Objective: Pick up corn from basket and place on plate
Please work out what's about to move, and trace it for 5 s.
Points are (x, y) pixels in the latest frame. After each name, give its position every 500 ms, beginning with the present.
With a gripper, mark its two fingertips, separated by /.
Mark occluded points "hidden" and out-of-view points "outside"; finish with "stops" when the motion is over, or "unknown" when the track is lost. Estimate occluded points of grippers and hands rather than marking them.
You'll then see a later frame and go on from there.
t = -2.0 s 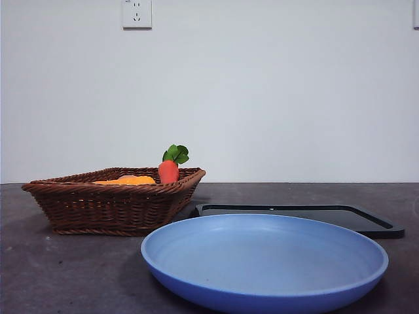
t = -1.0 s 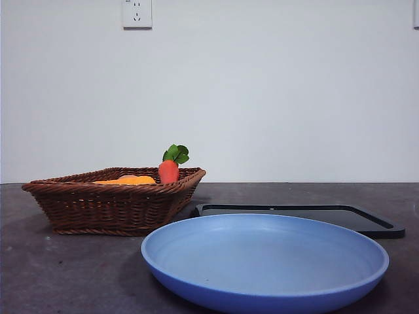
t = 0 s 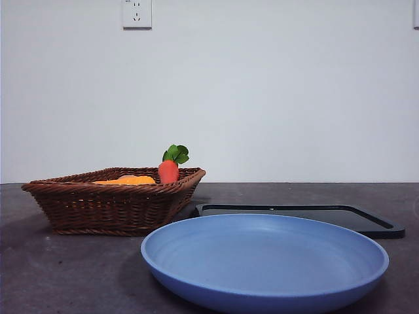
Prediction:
blue plate: (264, 263) (264, 263) (264, 263) (264, 263) (266, 265) (288, 194) (304, 134) (309, 124) (298, 134) (272, 161) (256, 166)
orange-yellow corn cob: (118, 190) (118, 190) (118, 190) (118, 190) (118, 190) (118, 190) (118, 190) (119, 190) (137, 164) (178, 103) (222, 119)
left gripper: outside outside outside outside outside (39, 112)/(81, 94) (88, 158)/(122, 158) (109, 188)/(131, 192) (127, 166)/(146, 169) (164, 100)/(192, 99) (206, 113)/(240, 114)
right gripper: outside outside (369, 156)/(404, 177) (347, 221)/(381, 234) (344, 249)/(359, 253) (364, 174)/(373, 178) (382, 117)/(391, 123) (389, 109)/(398, 115) (376, 121)/(384, 127) (346, 155)/(354, 158) (328, 161)/(335, 164)

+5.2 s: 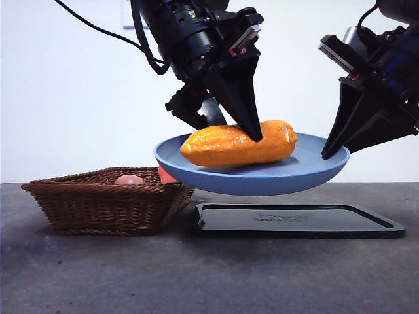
blue plate: (252, 163) (256, 156) (271, 170) (281, 191) (284, 207) stops
orange-yellow corn cob: (239, 144) (238, 142) (268, 161) (288, 185) (290, 200) stops
left gripper: (223, 137)/(259, 140) (220, 136)/(259, 134) (206, 62)/(239, 52) (195, 9)/(226, 0) outside outside outside outside outside outside outside
right gripper: (324, 158)/(331, 161) (327, 156)/(334, 160) (335, 167)/(342, 171) (341, 185)/(347, 188) (342, 179)/(357, 185) (359, 85)/(386, 103) outside outside outside outside outside

